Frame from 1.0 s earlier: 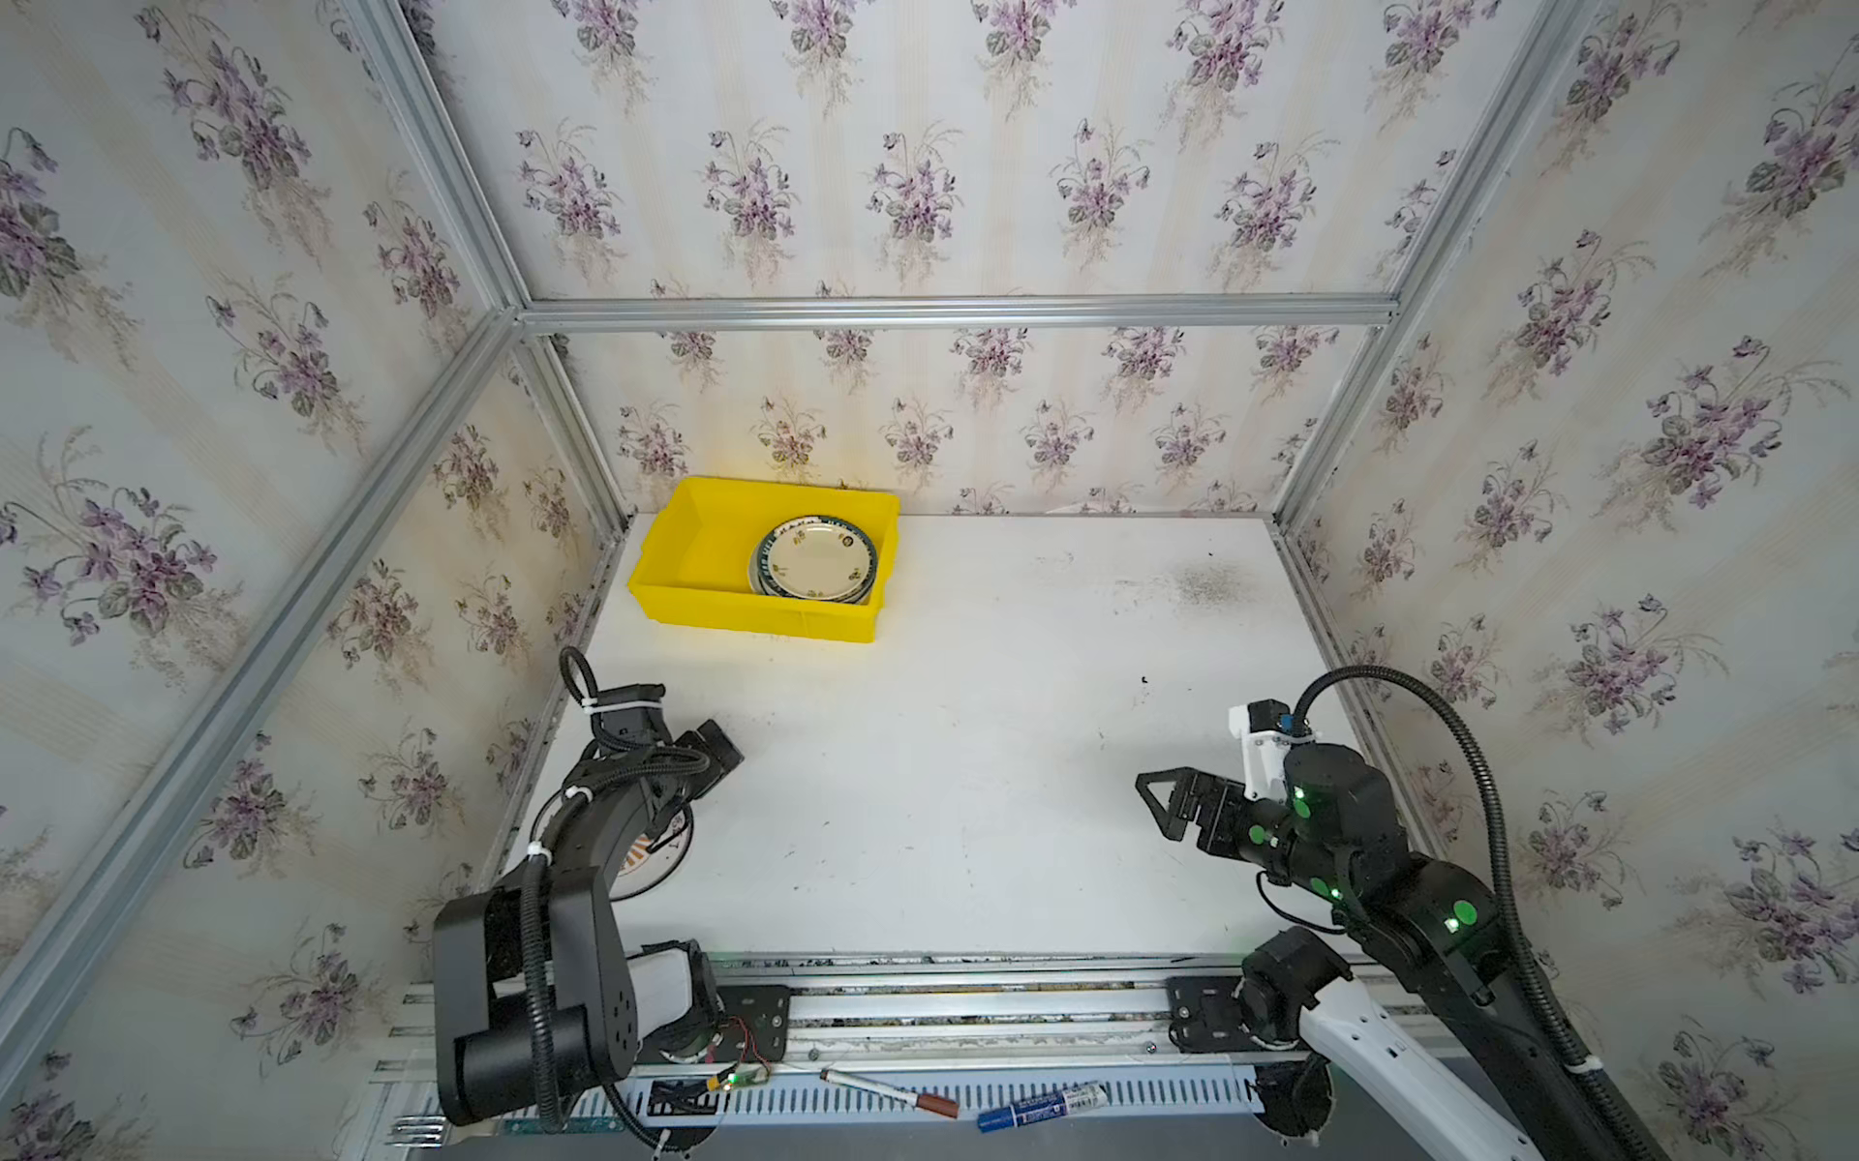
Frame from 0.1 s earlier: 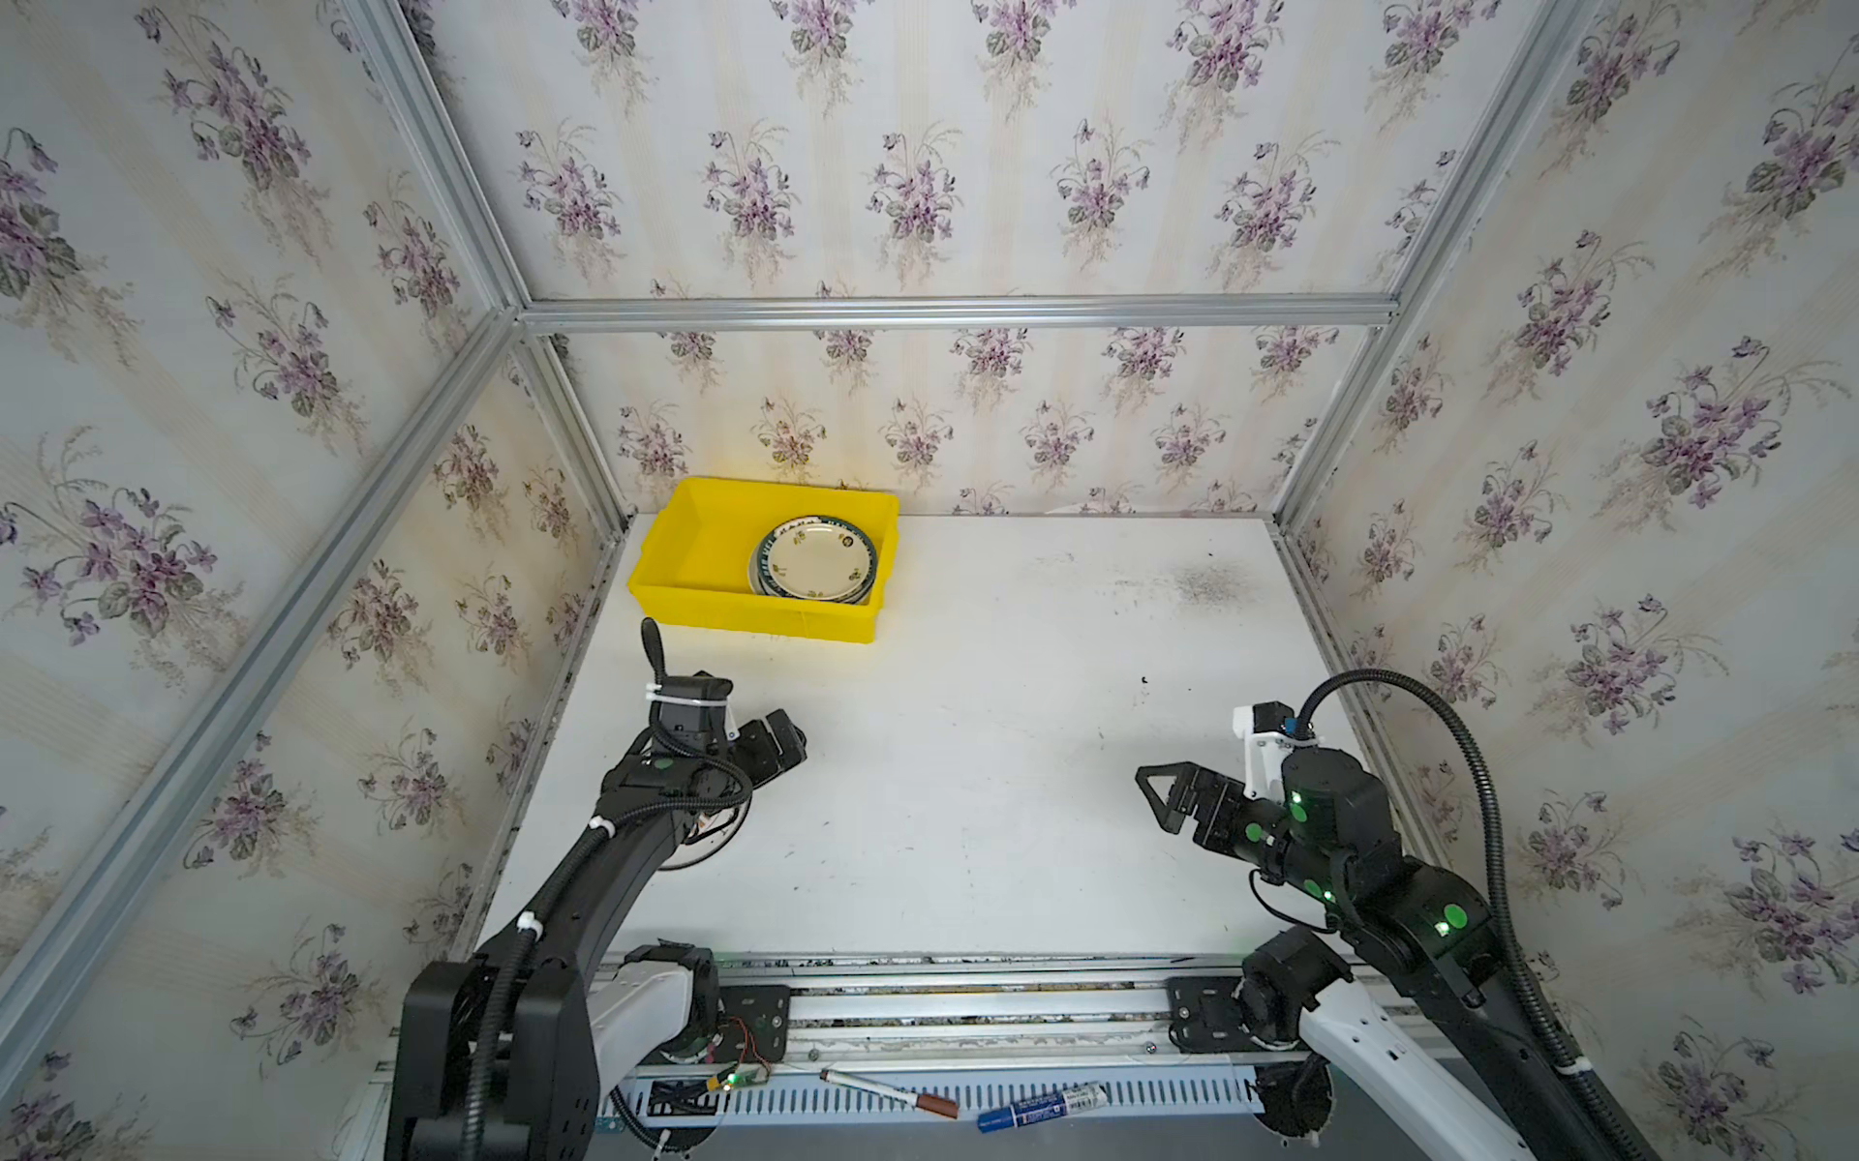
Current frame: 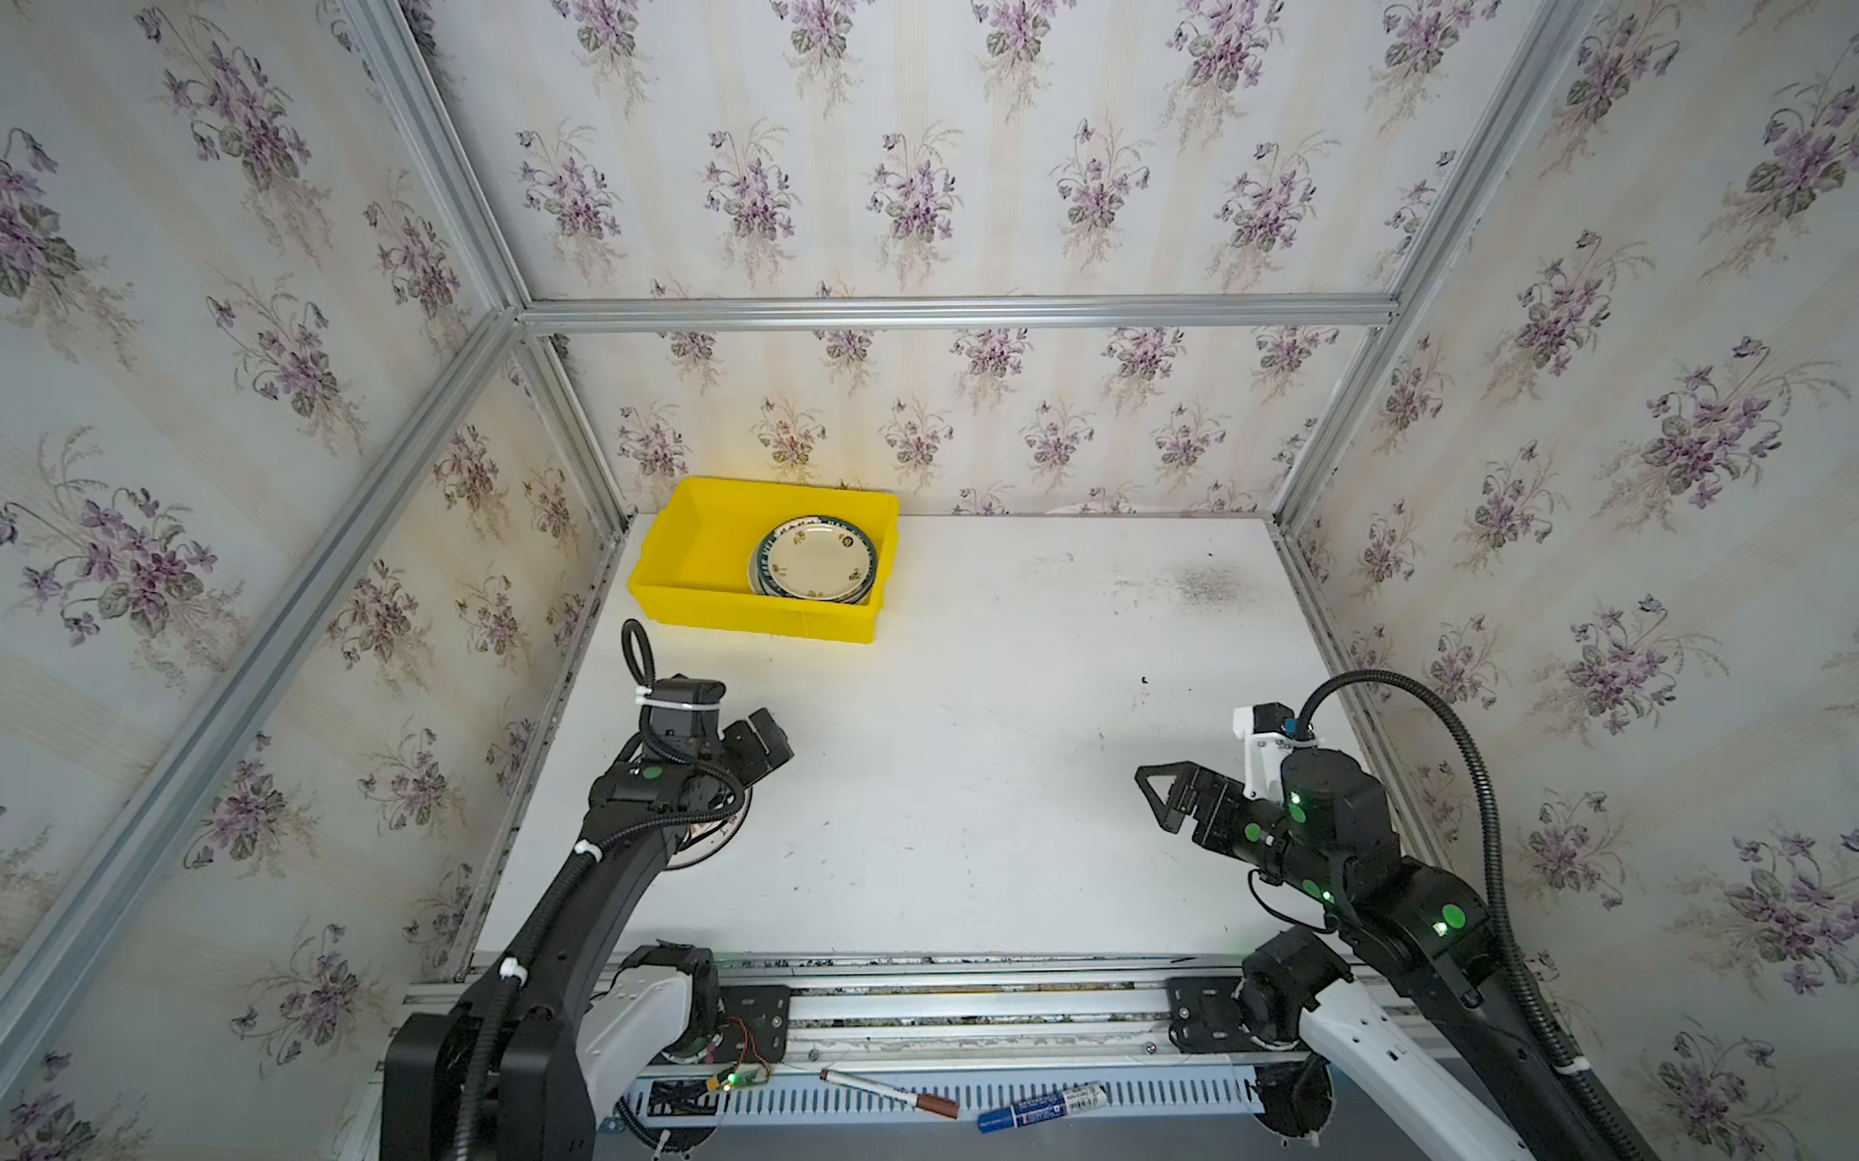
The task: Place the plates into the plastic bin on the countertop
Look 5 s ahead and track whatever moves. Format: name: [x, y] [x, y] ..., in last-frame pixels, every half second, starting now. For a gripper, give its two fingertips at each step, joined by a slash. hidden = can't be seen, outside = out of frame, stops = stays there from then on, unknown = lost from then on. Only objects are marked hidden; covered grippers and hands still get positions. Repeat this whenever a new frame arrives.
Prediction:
white plate with orange sunburst pattern: [686, 804] [686, 802] [687, 799] [698, 780] [717, 758] [734, 745] [743, 745] [749, 745] [769, 720] [817, 660] [818, 591]
robot's left gripper: [720, 779]/[781, 737] [634, 858]/[683, 789] [624, 877]/[665, 805] [648, 834]/[669, 797] [668, 809]/[679, 791] [691, 785]/[692, 782] [698, 785]/[700, 782] [702, 784]/[704, 781] [712, 741]/[715, 739] [758, 673]/[760, 671] [755, 589]/[757, 586]

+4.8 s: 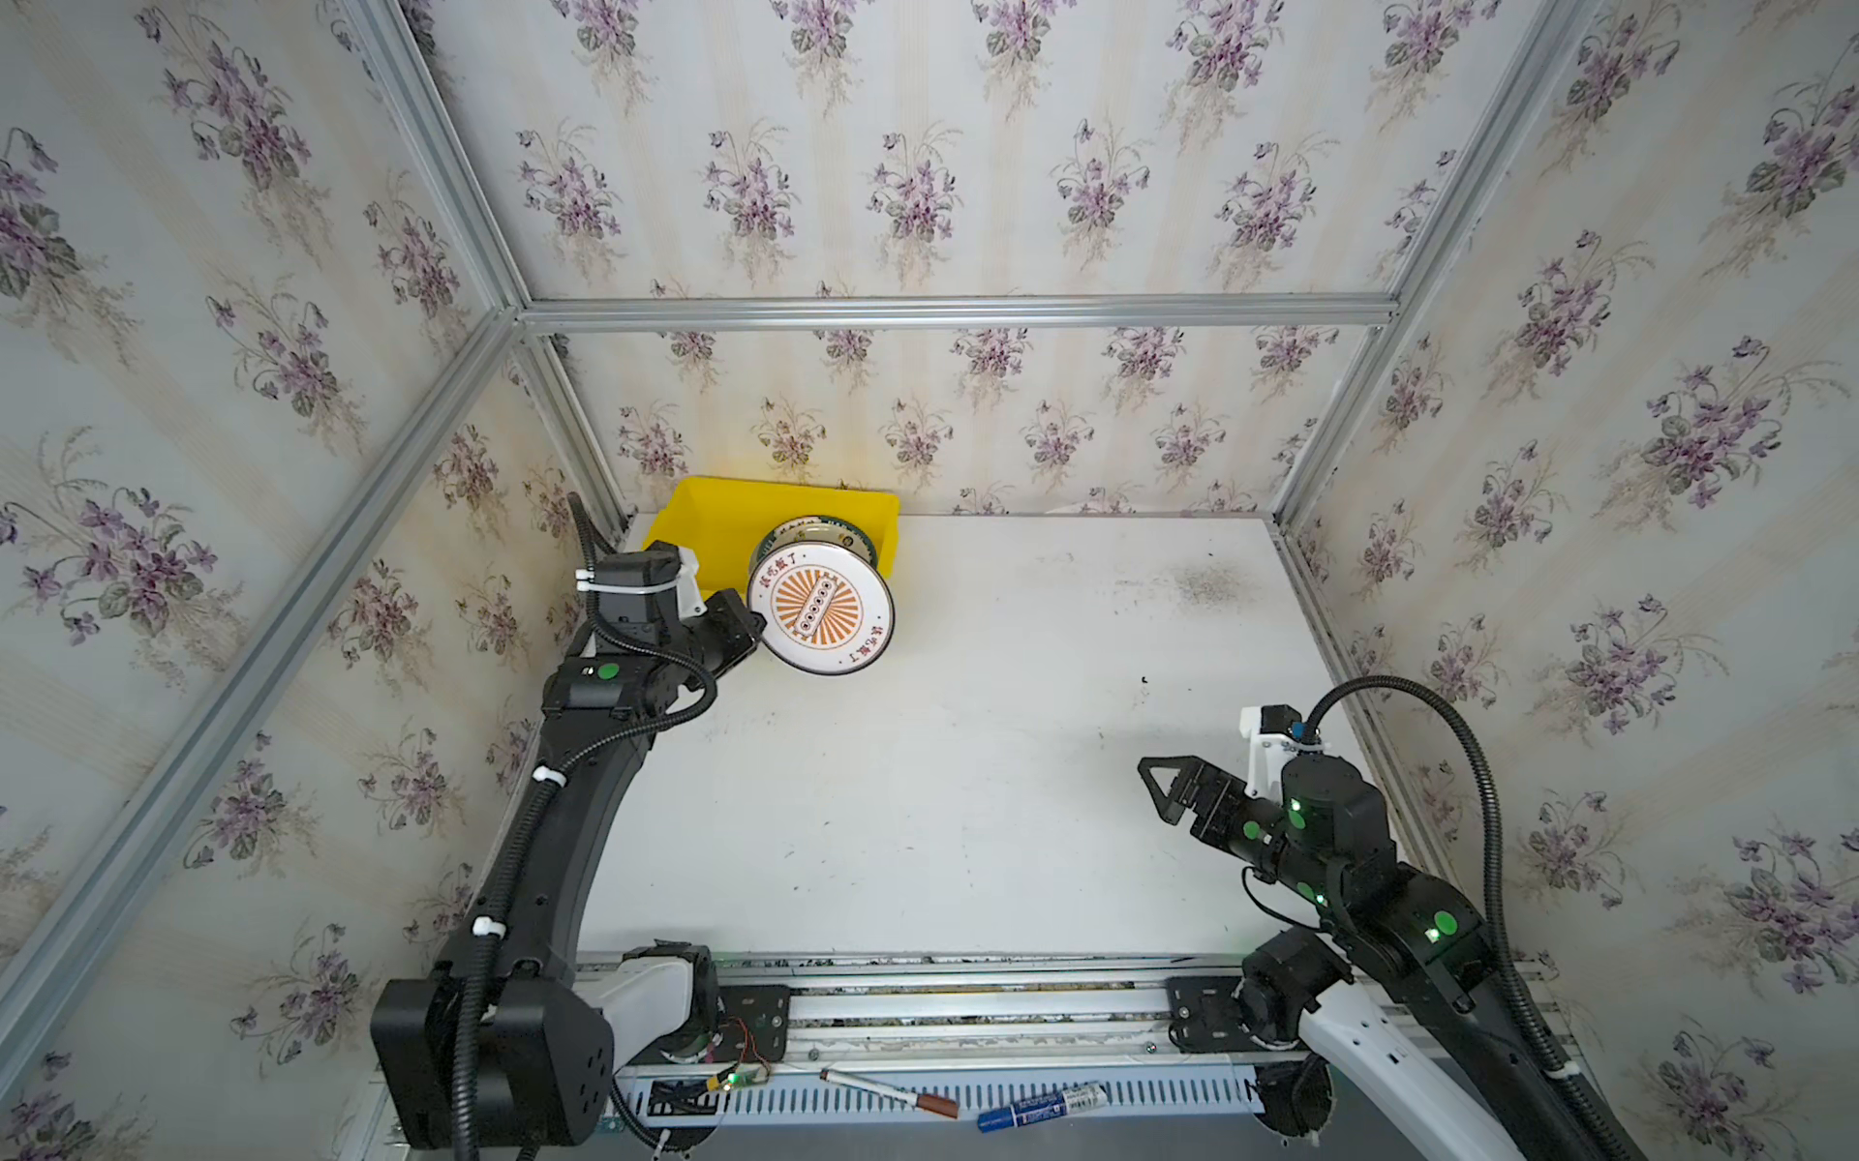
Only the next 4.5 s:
white plate with orange sunburst pattern: [822, 610] [811, 562] [806, 542] [812, 554] stops
robot's left gripper: [759, 620]/[761, 618] [758, 559]/[761, 557] [758, 549]/[760, 548] [746, 552]/[803, 520] [702, 575]/[766, 539] [649, 686]/[720, 648] [667, 686]/[742, 669] [686, 674]/[758, 666] stops
robot's right gripper: [1141, 763]/[1193, 788] [1156, 762]/[1214, 788] [1154, 758]/[1221, 780] [1153, 748]/[1223, 769] [1172, 705]/[1250, 721] [1178, 689]/[1264, 700] [1195, 703]/[1276, 716] [1177, 668]/[1255, 673] [1161, 668]/[1234, 668] [1156, 668]/[1228, 667]

